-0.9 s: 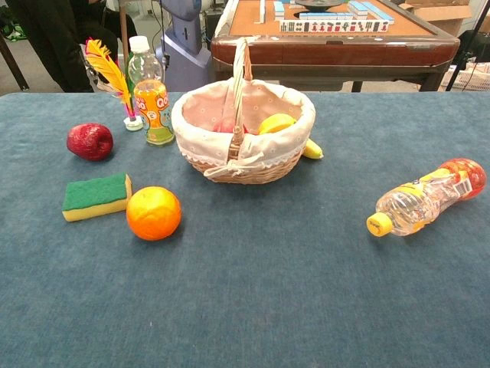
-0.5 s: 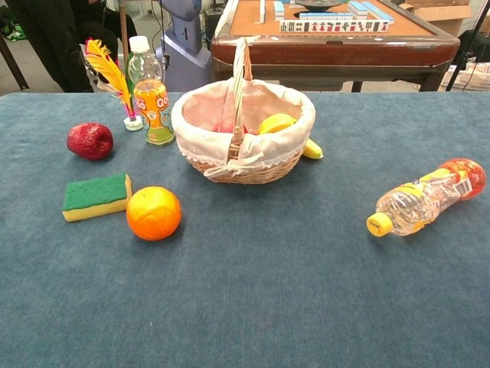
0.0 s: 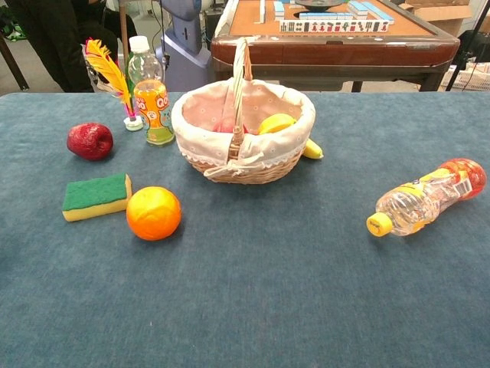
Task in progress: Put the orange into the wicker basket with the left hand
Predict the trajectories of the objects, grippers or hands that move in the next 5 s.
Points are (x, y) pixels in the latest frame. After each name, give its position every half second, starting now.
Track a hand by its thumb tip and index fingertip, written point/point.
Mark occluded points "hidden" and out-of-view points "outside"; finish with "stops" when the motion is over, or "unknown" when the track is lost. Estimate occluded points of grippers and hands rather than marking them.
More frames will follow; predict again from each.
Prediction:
orange: (154, 213) (154, 213) (154, 213) (154, 213) (154, 195) (153, 121) (174, 92) (196, 90) (208, 126) (212, 144) (212, 144)
bright red fruit: (230, 136) (230, 136) (230, 136) (230, 136) (230, 136) (230, 136) (230, 136) (230, 136) (237, 131) (240, 128) (240, 128)
left robot hand: outside (64, 231)/(132, 146) (110, 238)/(173, 162) (138, 242)/(190, 178) (149, 219)/(176, 172) (154, 145)/(170, 94) (179, 114)/(187, 63) (202, 110)/(209, 50) (197, 107)/(203, 30) (135, 118)/(142, 39) outside

